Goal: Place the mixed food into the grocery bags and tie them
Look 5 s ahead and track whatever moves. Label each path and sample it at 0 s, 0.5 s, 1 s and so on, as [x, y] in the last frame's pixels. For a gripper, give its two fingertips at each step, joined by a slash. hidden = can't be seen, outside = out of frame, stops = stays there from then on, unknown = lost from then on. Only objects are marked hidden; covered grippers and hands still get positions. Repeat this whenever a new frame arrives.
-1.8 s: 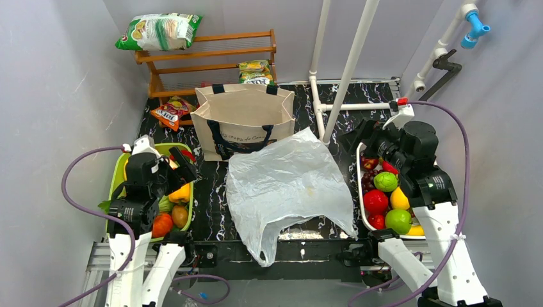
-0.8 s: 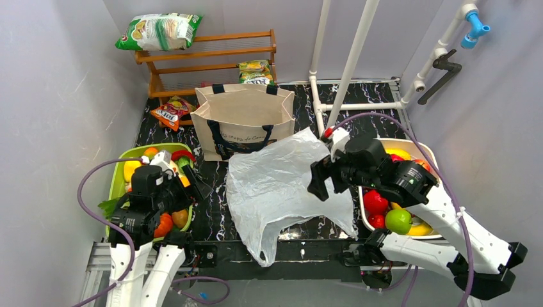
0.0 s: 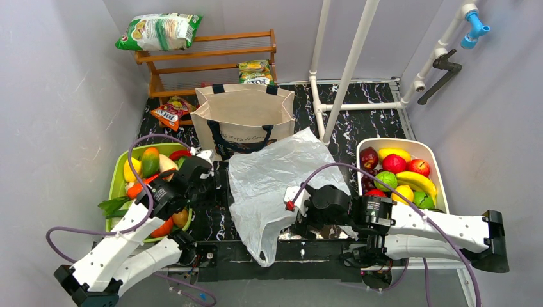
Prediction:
white plastic bag: [287, 188] [287, 188] [286, 187] [276, 192] [255, 205] [250, 214] [261, 219] [265, 220] stops
robot's left gripper: [211, 201]/[233, 199] [213, 201]/[234, 198] [211, 201]/[233, 199] [212, 200]/[233, 197] [201, 196]/[223, 192] [194, 200]/[217, 199] [212, 198]/[213, 198] [217, 191]/[218, 191] stops
robot's right gripper: [294, 229]/[300, 203] [282, 229]/[286, 203] [279, 213]/[282, 196] [274, 200]/[274, 200] [240, 186]/[240, 186] [249, 195]/[249, 195] [253, 200]/[253, 200] [268, 214]/[276, 202] [260, 219]/[271, 206] [258, 221]/[268, 209] [265, 210]/[265, 210]

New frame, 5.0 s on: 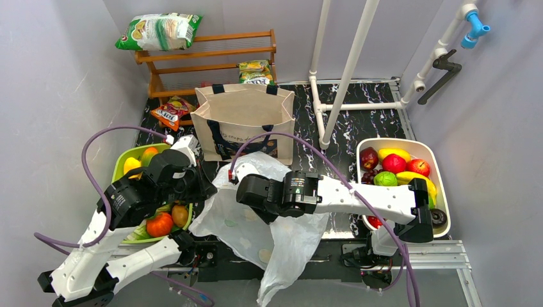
white plastic bag: [266, 220] [260, 216] [273, 213] [293, 212] [298, 211] [298, 211] [299, 211] [300, 211] [299, 211] [294, 212] [285, 212]
orange bell pepper: hidden [179, 193] [179, 193] [179, 193] [179, 193] [179, 193] [179, 193] [179, 191] [180, 180] [198, 174] [214, 181]
robot's left gripper: [216, 189]/[217, 189] [201, 184]/[227, 184] [183, 179]/[215, 178] [165, 183]/[199, 180] [160, 195]/[191, 189] [165, 186]/[194, 182] [163, 185]/[190, 182] [169, 187]/[187, 185] [168, 178]/[184, 175] [185, 171]/[199, 166] [208, 172]/[220, 172]
robot's right gripper: [263, 212]/[263, 212] [271, 196]/[271, 196] [292, 186]/[292, 186] [306, 181]/[306, 181] [306, 188]/[306, 188] [305, 190]/[305, 190] [304, 191]/[304, 191] [306, 193]/[306, 193] [306, 193]/[306, 193] [300, 190]/[300, 190] [284, 186]/[284, 186]

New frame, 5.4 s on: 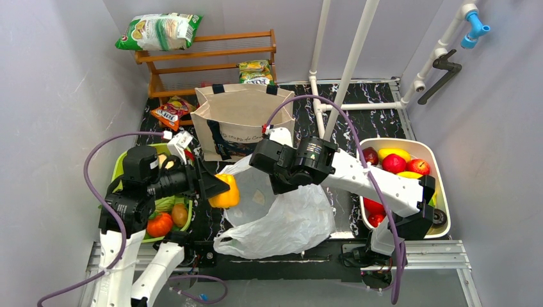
orange bell pepper: [223, 191] [237, 200] [250, 203] [266, 205] [274, 210] stops
robot's left gripper: [219, 183]/[229, 185] [234, 193]/[244, 195] [250, 197]/[262, 200] [242, 192]/[266, 196] [214, 185]/[242, 185] [177, 191]/[209, 188] [166, 183]/[196, 176] [172, 175]/[195, 168] [176, 175]/[195, 169] [177, 173]/[195, 168] [175, 173]/[190, 170]
robot's right gripper: [280, 187]/[280, 187] [277, 187]/[277, 187] [282, 187]/[282, 187] [286, 189]/[286, 189] [286, 190]/[286, 190] [285, 190]/[285, 190] [288, 193]/[288, 193] [293, 195]/[293, 195] [294, 196]/[294, 196] stops

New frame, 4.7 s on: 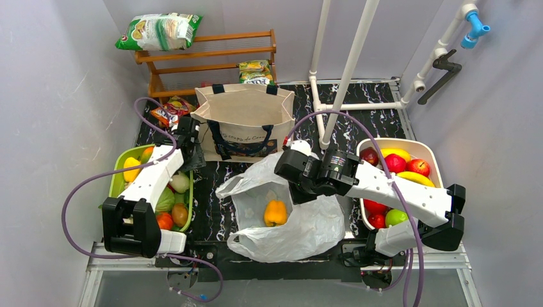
green bitter gourd: hidden hidden hidden hidden [186, 167] [188, 168] [200, 170] [220, 175] [238, 183] [243, 184] [250, 194]
robot's left gripper: [177, 173]/[195, 168] [175, 173]/[189, 169] [175, 173]/[185, 170] [179, 173]/[181, 172] [175, 170]/[177, 170] [176, 173]/[178, 172] [177, 179]/[179, 178] [189, 182]/[190, 182] [206, 188]/[207, 189] [220, 194]/[221, 194] [227, 199]/[228, 199]

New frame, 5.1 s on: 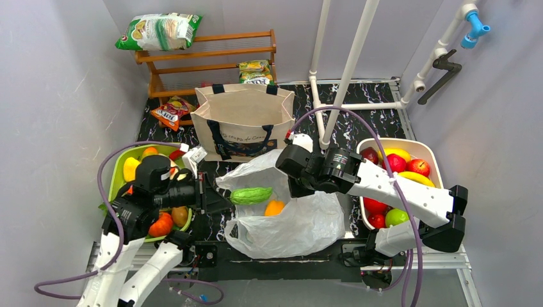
white plastic bag: [285, 206] [287, 206] [290, 208] [291, 210] [291, 210] [290, 210] [290, 210] [288, 206] [280, 205] [270, 209] [268, 212]
orange bell pepper: [276, 213] [276, 213] [278, 213] [279, 212] [279, 212] [279, 212] [279, 212] [277, 216] [271, 221] [266, 225] [265, 229]
green bitter gourd: [251, 196] [271, 200] [278, 197] [286, 184] [289, 182] [289, 182] [288, 182] [283, 189] [275, 199] [263, 201] [259, 204]
robot's left gripper: [232, 203]/[232, 204] [253, 205]/[254, 205] [263, 192]/[278, 197] [249, 185]/[270, 196] [236, 182]/[256, 199] [237, 171]/[257, 190] [247, 178]/[251, 182] [247, 174]/[248, 175] [231, 201]/[232, 202] [223, 209]/[224, 210] [210, 209]/[227, 213]
robot's right gripper: [293, 190]/[293, 190] [293, 191]/[293, 191] [303, 195]/[303, 195] [306, 197]/[306, 197] [305, 198]/[305, 198] [304, 198]/[304, 198] [305, 198]/[305, 198] [304, 192]/[304, 192] [287, 180]/[287, 180] [272, 170]/[272, 170] [283, 177]/[283, 177]

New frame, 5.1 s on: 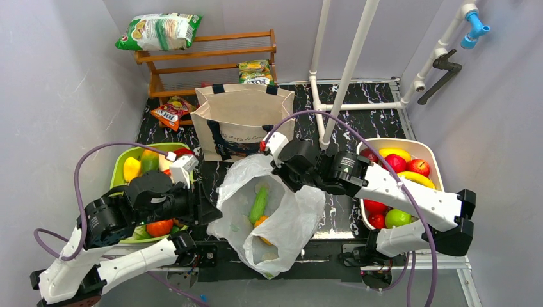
green bitter gourd: [259, 204] [259, 204] [259, 204] [260, 204] [260, 205] [258, 207] [257, 208] [256, 209] [254, 210] [251, 214] [252, 215]
robot's left gripper: [215, 211]/[223, 213] [224, 173]/[247, 189] [256, 164]/[272, 189] [262, 166]/[272, 188] [271, 170]/[271, 171] [273, 172]/[274, 173] [259, 178]/[260, 178] [260, 176]/[261, 177] [260, 175]/[261, 176] [253, 177]/[254, 177] [243, 192]/[244, 192]
robot's right gripper: [282, 176]/[282, 176] [287, 180]/[287, 180] [287, 180]/[287, 180] [286, 180]/[286, 180] [288, 181]/[288, 181] [292, 181]/[295, 178] [302, 183]/[317, 173] [276, 197]/[296, 194] [277, 205]/[297, 203] [296, 205]/[310, 202] [304, 202]/[323, 194]

